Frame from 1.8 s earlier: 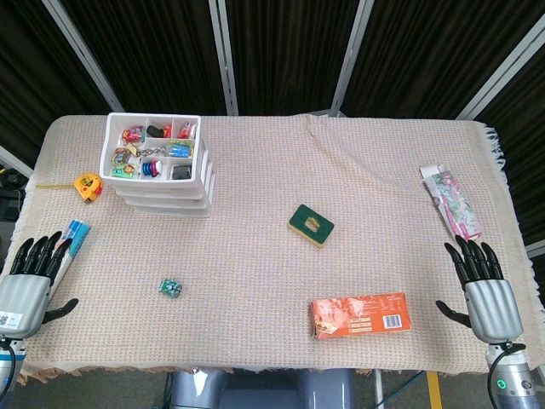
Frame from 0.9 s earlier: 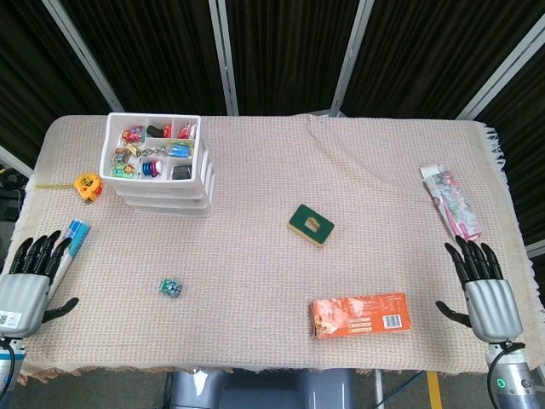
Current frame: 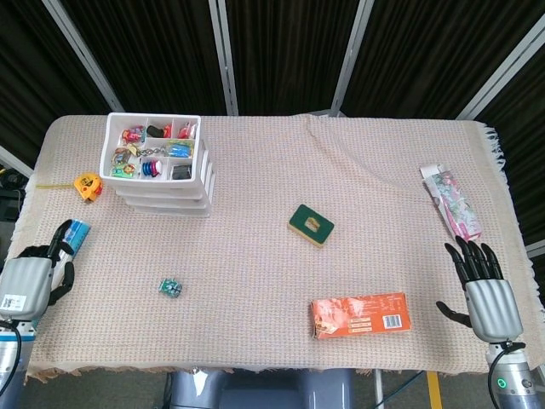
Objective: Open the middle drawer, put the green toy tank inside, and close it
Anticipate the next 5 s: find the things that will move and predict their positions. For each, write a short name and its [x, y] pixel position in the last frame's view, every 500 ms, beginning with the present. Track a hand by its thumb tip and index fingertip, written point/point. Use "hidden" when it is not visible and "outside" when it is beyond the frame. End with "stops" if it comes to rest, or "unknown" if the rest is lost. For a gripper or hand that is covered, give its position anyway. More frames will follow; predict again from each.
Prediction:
left robot hand: [69, 263]/[71, 221] [112, 263]/[122, 227] [124, 243]/[135, 211] [136, 228]/[149, 198] [146, 226]/[159, 198] [152, 221]/[163, 194] [160, 220]/[171, 194] [164, 223]/[174, 195] [164, 230]/[176, 201] [155, 232]/[169, 203] [137, 228]/[150, 193]

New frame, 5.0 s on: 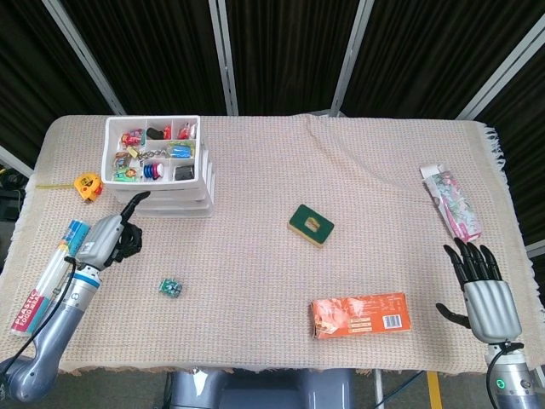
translucent plastic drawer: [163, 178] [163, 178] [163, 178] [165, 177] [163, 181] [162, 184] [162, 184] [162, 184] [161, 188] [159, 203] [158, 213]
left robot hand: [137, 228]/[150, 193] [102, 222]/[116, 193] [100, 219]/[113, 192] [105, 217]/[117, 189] [109, 215]/[118, 206] [110, 214]/[121, 220] [108, 212]/[128, 205] [109, 214]/[128, 202] [110, 216]/[128, 207] [109, 226]/[125, 226] [107, 236]/[124, 238]

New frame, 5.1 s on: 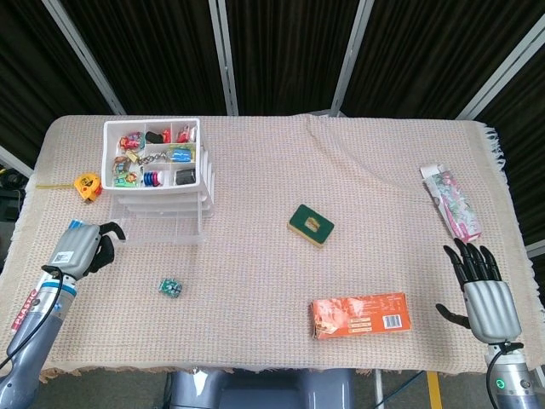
green toy tank: [170, 288] [170, 288] [170, 288] [170, 288] [170, 288] [170, 288] [170, 289] [170, 291] [178, 289] [186, 276] [163, 238]
left robot hand: [107, 238]/[124, 239] [95, 228]/[112, 203] [114, 279]/[124, 238] [131, 311]/[141, 267] [149, 308]/[160, 271] [163, 303]/[174, 272] [171, 302]/[180, 276] [170, 301]/[177, 280] [177, 298]/[185, 280] [184, 284]/[193, 267] [163, 247]/[170, 230]

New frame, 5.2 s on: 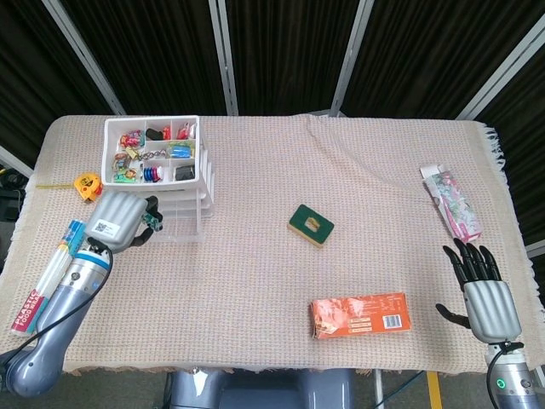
green toy tank: [152, 221] [151, 215] [158, 217] [158, 217] [158, 217] [158, 217] [159, 212] [159, 204] [159, 193] hidden hidden
translucent plastic drawer: [158, 214] [158, 214] [158, 214] [158, 214] [158, 214] [158, 214] [158, 210] [159, 203] [160, 192] [161, 183] [162, 178]
left robot hand: [152, 230]/[158, 213] [147, 224]/[155, 203] [149, 225]/[158, 196] [149, 228]/[163, 204] [147, 253]/[163, 236] [153, 278]/[169, 262] [158, 276]/[173, 260] [159, 259]/[174, 242] [153, 243]/[166, 225] [154, 230]/[166, 211] [151, 222]/[163, 202]

